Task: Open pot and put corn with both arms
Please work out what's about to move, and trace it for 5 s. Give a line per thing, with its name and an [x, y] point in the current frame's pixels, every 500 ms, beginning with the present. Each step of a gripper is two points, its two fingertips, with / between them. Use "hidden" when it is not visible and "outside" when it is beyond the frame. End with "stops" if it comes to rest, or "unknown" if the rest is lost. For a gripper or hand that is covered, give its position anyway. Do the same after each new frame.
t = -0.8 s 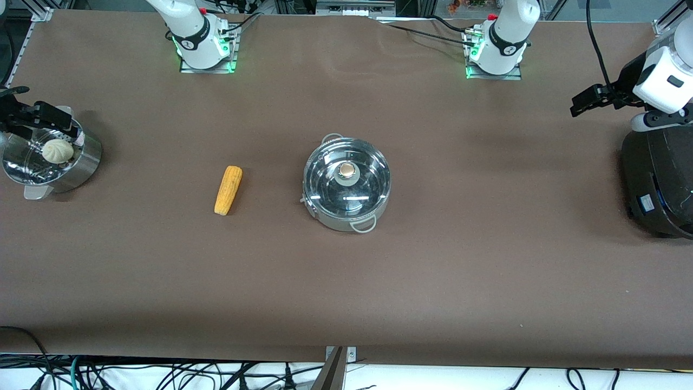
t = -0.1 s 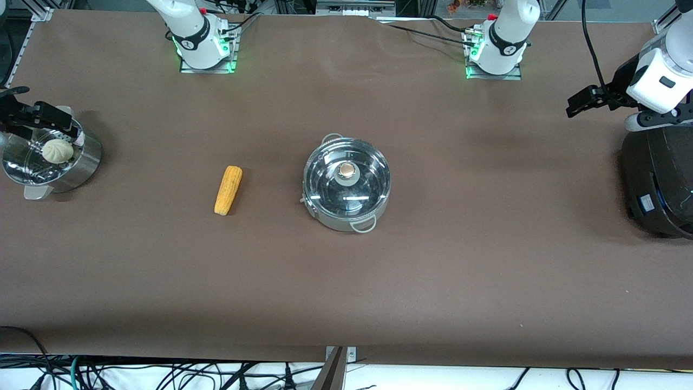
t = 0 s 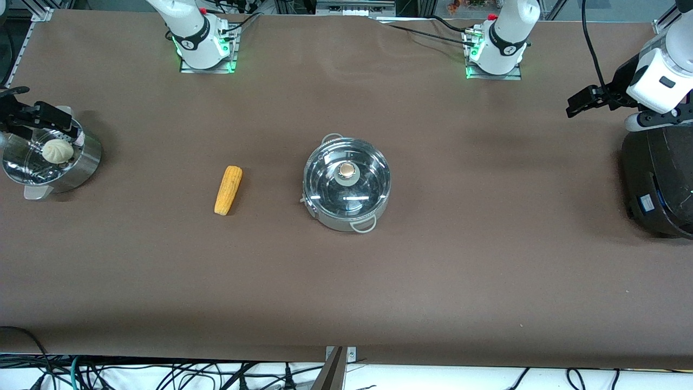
yellow corn cob: [228, 190] [228, 190] [228, 190] [228, 190] [228, 190] [231, 190] [232, 192] [215, 197] [184, 202] [168, 204] [172, 205]
robot's left gripper: [569, 113]/[608, 106] [569, 113]/[608, 106] [569, 113]/[608, 106] [569, 113]/[608, 106] [569, 112]/[608, 106] [569, 112]/[608, 106] [569, 112]/[608, 106] [568, 113]/[607, 107] [506, 132]/[543, 128] [388, 141]/[423, 134] [332, 161]/[364, 152]
robot's right gripper: [33, 136]/[75, 134] [34, 136]/[75, 134] [54, 138]/[93, 134] [132, 162]/[168, 158] [196, 189]/[226, 192] [218, 187]/[244, 193] [227, 189]/[240, 193] [215, 194]/[225, 197] [181, 203]/[191, 204] [166, 203]/[176, 204] [169, 203]/[179, 204]

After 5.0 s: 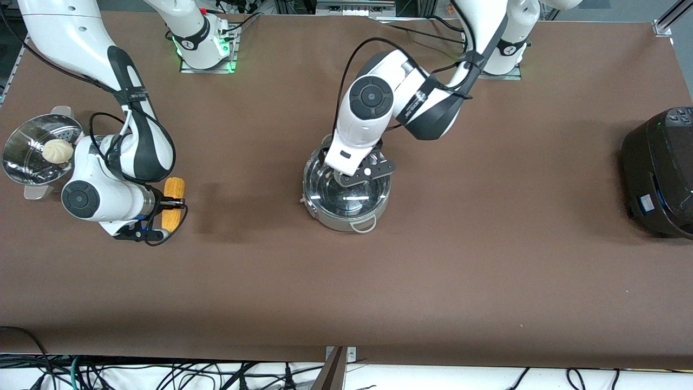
yellow corn cob: [172, 205] [174, 205] [175, 205] [176, 205] [179, 205] [261, 185] [329, 177] [348, 185] stops
glass pot lid with knob: [346, 177] [346, 177] [346, 176] [355, 172] [442, 168] [495, 174] stops
robot's left gripper: [331, 162]/[363, 153] [330, 180]/[361, 171] [334, 181]/[356, 175] [340, 171]/[356, 167] [437, 169]/[455, 166] [509, 172]/[525, 172] [498, 174]/[512, 175] [499, 176]/[521, 177] [537, 153]/[571, 154] [580, 124]/[621, 124] [582, 125]/[626, 124]
robot's right gripper: [169, 203]/[180, 204] [171, 204]/[181, 204] [172, 204]/[183, 204] [172, 204]/[183, 204] [175, 205]/[185, 205] [244, 185]/[255, 186] [337, 174]/[348, 174] [336, 182]/[357, 183] [274, 195]/[306, 203] [159, 196]/[194, 207] [67, 149]/[107, 154]

